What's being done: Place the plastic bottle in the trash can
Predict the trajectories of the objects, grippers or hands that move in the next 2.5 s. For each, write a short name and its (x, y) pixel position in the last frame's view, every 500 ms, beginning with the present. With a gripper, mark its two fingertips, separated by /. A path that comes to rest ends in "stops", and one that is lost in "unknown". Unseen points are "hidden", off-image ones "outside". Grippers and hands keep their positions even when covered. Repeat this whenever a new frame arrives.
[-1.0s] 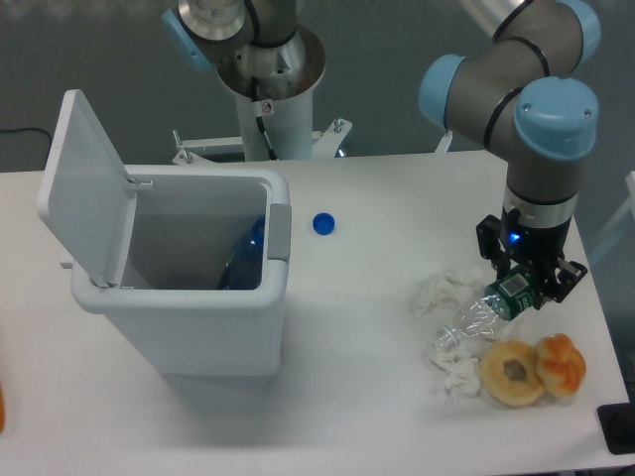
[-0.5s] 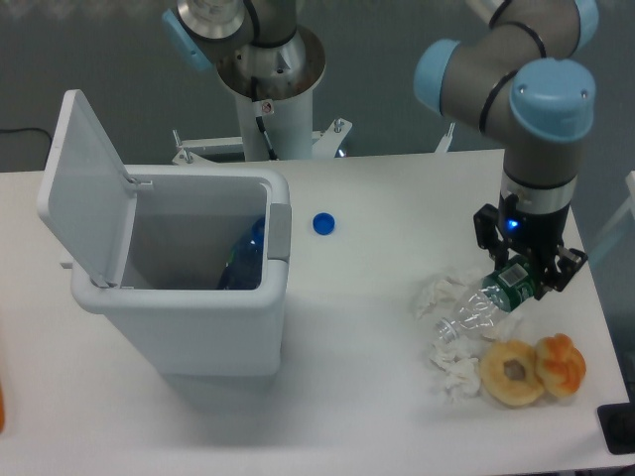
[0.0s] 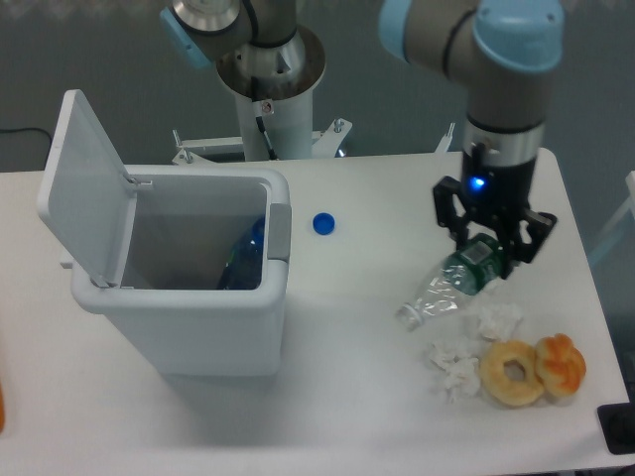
clear plastic bottle with green label: (455, 279) (369, 254) (242, 254) (194, 268) (199, 275) (203, 281)
gripper: (511, 273)/(468, 254) (423, 246)/(377, 230) (277, 246)/(232, 225) (218, 256)/(177, 229) (214, 254)/(169, 224) (278, 249)/(220, 216)

